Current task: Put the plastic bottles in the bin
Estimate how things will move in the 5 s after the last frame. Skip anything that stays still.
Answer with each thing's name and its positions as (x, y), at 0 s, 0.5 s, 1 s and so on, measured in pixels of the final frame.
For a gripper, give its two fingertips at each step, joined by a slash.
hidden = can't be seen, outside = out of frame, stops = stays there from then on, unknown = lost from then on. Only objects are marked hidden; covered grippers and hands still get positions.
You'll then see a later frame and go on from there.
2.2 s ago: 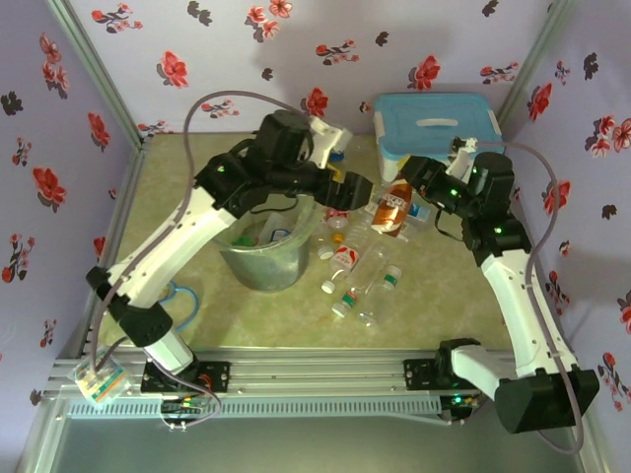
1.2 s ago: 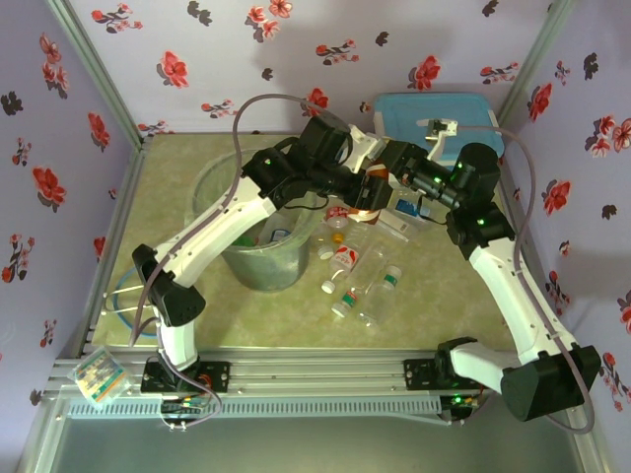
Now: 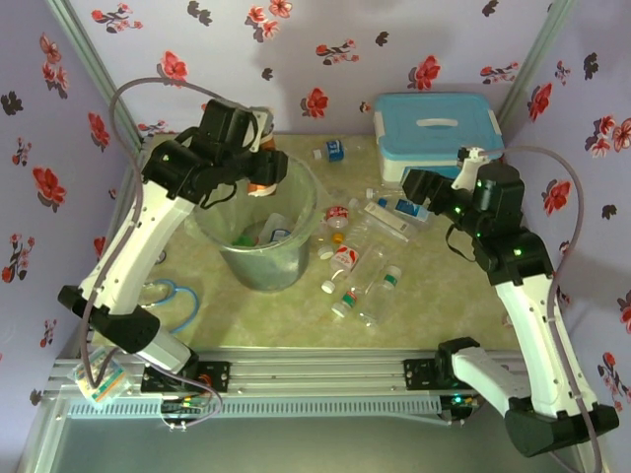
brown tea bottle: (261, 155) (254, 198) (254, 217) (257, 220) stops
clear bottle with green neck band: (379, 296) (379, 296) (379, 296) (379, 296) (379, 296) (379, 296) (379, 296) (378, 295) (385, 301) (395, 279) (402, 241)
robot's left gripper: (259, 160)/(282, 164) (248, 208)/(268, 212) (245, 214)/(275, 219) (241, 210)/(273, 215) (236, 202)/(270, 207) (231, 193)/(266, 196) (230, 189)/(265, 190) (230, 190)/(264, 189) (231, 191)/(267, 190) (234, 184)/(271, 185) (284, 176)/(320, 183)
robot's right gripper: (410, 174)/(435, 180) (426, 192)/(455, 201) (432, 195)/(462, 208) (419, 199)/(448, 211) (414, 203)/(441, 202) (402, 254)/(424, 262) (391, 266)/(407, 279) (386, 276)/(403, 290) (390, 280)/(403, 291) (397, 274)/(407, 282) (404, 209)/(414, 215)

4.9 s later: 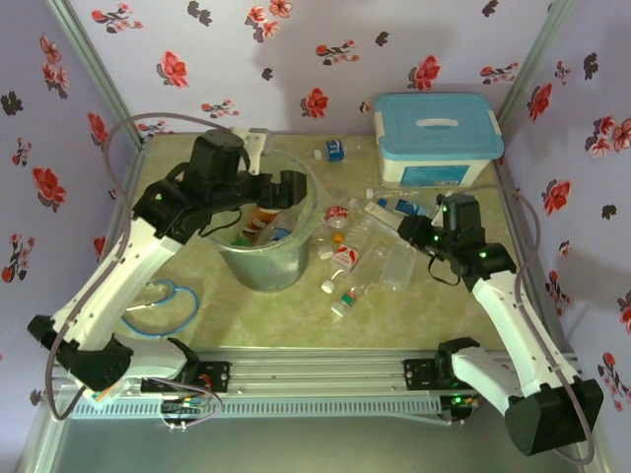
clear bottle with green neck band: (403, 255) (392, 197) (369, 181) (364, 178) (360, 177) (355, 174) (313, 184) (261, 196) (268, 220) stops
robot's left gripper: (267, 176)/(304, 181) (324, 188)/(354, 202) (347, 181)/(377, 193) (357, 178)/(377, 185) (359, 178)/(375, 184) (352, 174)/(367, 179) (274, 155)/(290, 155) (256, 196)/(273, 195) (265, 228)/(281, 228) (266, 230)/(291, 230) (261, 211)/(290, 212)
robot's right gripper: (403, 226)/(413, 233) (392, 156)/(399, 159) (374, 146)/(379, 149) (367, 147)/(372, 150) (365, 144)/(374, 150) (381, 143)/(395, 153) (397, 163)/(417, 175) (402, 180)/(426, 195) (408, 185)/(434, 203) (407, 191)/(433, 209) (410, 195)/(444, 206)

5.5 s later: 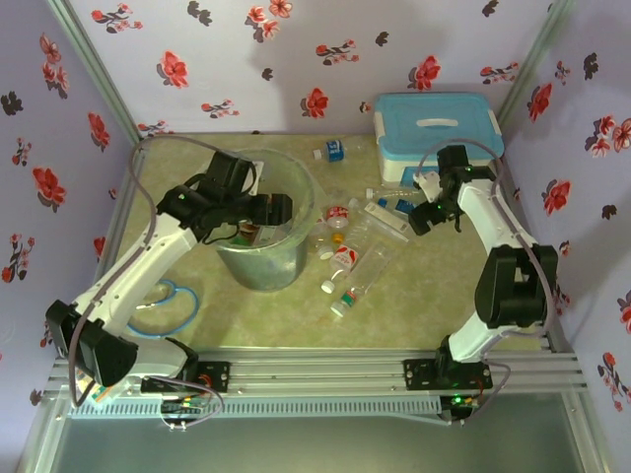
clear bottle with cream label: (383, 219) (383, 219) (382, 219) (381, 219) (379, 217) (380, 208) (385, 170) (372, 145) (332, 139) (330, 137) (287, 130)
robot's left gripper: (258, 207)/(288, 208) (258, 206)/(288, 208) (257, 205)/(288, 207) (258, 205)/(289, 207) (261, 203)/(292, 205) (261, 203)/(292, 205) (264, 192)/(296, 193) (311, 158)/(337, 162) (333, 148)/(356, 151) (334, 146)/(349, 148) (287, 138)/(303, 138)
robot's right gripper: (420, 226)/(449, 211) (423, 223)/(443, 210) (412, 209)/(432, 196) (394, 227)/(409, 217) (385, 237)/(403, 226) (389, 240)/(403, 233) (394, 216)/(410, 210) (361, 176)/(378, 170) (328, 183)/(344, 174) (324, 182)/(345, 171) (353, 172)/(390, 154)

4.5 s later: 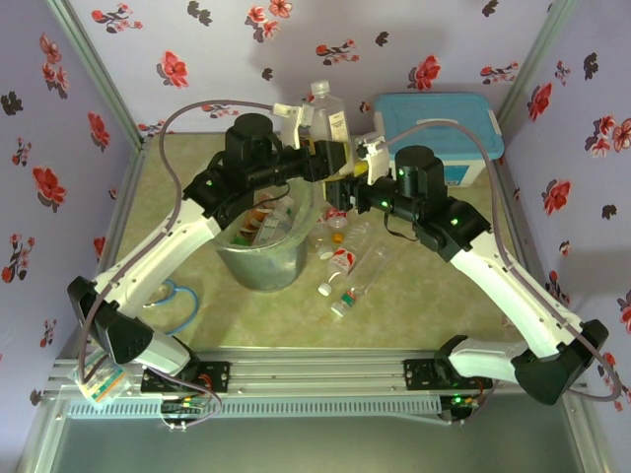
clear bottle with cream label: (330, 137) (287, 130) (261, 191) (253, 209) (251, 213) stops
clear bottle with green and red neck band: (362, 280) (362, 280) (362, 280) (362, 280) (362, 280) (362, 280) (362, 280) (362, 280) (364, 280) (371, 269) (365, 220)
robot's left gripper: (334, 146)/(349, 148) (288, 138)/(304, 137) (255, 205)/(273, 207) (246, 203)/(276, 210) (246, 212)/(266, 215) (243, 204)/(266, 206) (233, 180)/(264, 182) (233, 182)/(264, 183) (237, 182)/(268, 183) (246, 181)/(276, 184) (286, 172)/(316, 182)
robot's right gripper: (325, 182)/(345, 171) (352, 172)/(389, 154) (380, 189)/(418, 179) (380, 190)/(417, 181) (386, 194)/(423, 191) (389, 227)/(415, 237) (372, 246)/(396, 263) (367, 249)/(390, 266) (371, 251)/(389, 265) (384, 243)/(401, 257) (385, 182)/(402, 194)

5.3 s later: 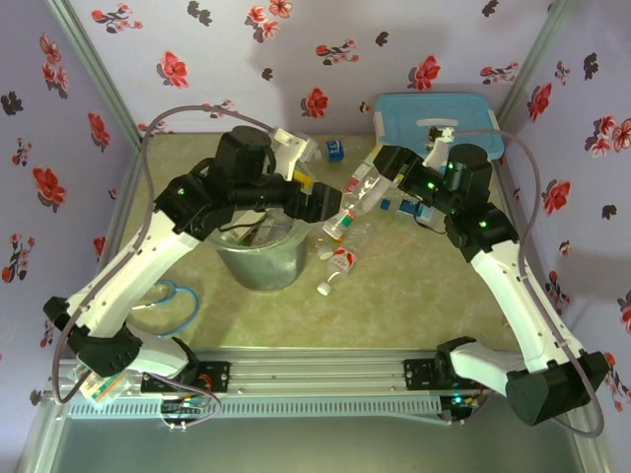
clear bottle with green and red neck band: (362, 190) (349, 186) (334, 180) (307, 173) (252, 195) (240, 207) (236, 217) (235, 222) stops
robot's left gripper: (312, 182)/(342, 196) (328, 182)/(354, 195) (330, 180)/(347, 188) (285, 161)/(303, 166) (242, 196)/(264, 199) (233, 205)/(257, 209) (232, 188)/(262, 192) (251, 207)/(262, 209) (251, 211)/(262, 211) (248, 195)/(270, 196) (254, 190)/(279, 192)
robot's right gripper: (375, 153)/(388, 162) (350, 146)/(362, 153) (345, 140)/(359, 149) (381, 133)/(402, 145) (392, 168)/(418, 182) (392, 172)/(419, 186) (392, 174)/(418, 189) (391, 176)/(417, 190) (388, 195)/(413, 210) (363, 227)/(388, 244) (352, 232)/(373, 249)

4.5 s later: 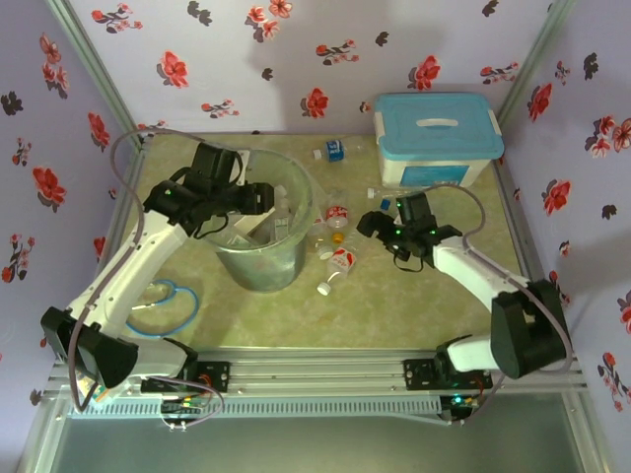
red-label bottle with white cap: (345, 257) (345, 259) (346, 254) (362, 244) (366, 220) (357, 196) (351, 192) (347, 189) (273, 160) (266, 192) (260, 218)
robot's left gripper: (248, 195)/(270, 196) (254, 190)/(279, 192) (256, 190)/(282, 192) (276, 178)/(302, 183) (318, 182)/(349, 195) (335, 184)/(363, 198) (343, 189)/(360, 197) (340, 185)/(356, 192) (266, 155)/(287, 158) (239, 185)/(267, 184) (237, 181)/(262, 179)
robot's right gripper: (364, 227)/(388, 243) (352, 232)/(374, 249) (356, 228)/(371, 240) (376, 213)/(390, 224) (378, 183)/(390, 190) (366, 161)/(374, 163) (361, 156)/(368, 158) (362, 155)/(376, 159) (389, 164)/(411, 167) (387, 173)/(411, 177) (385, 176)/(410, 181)

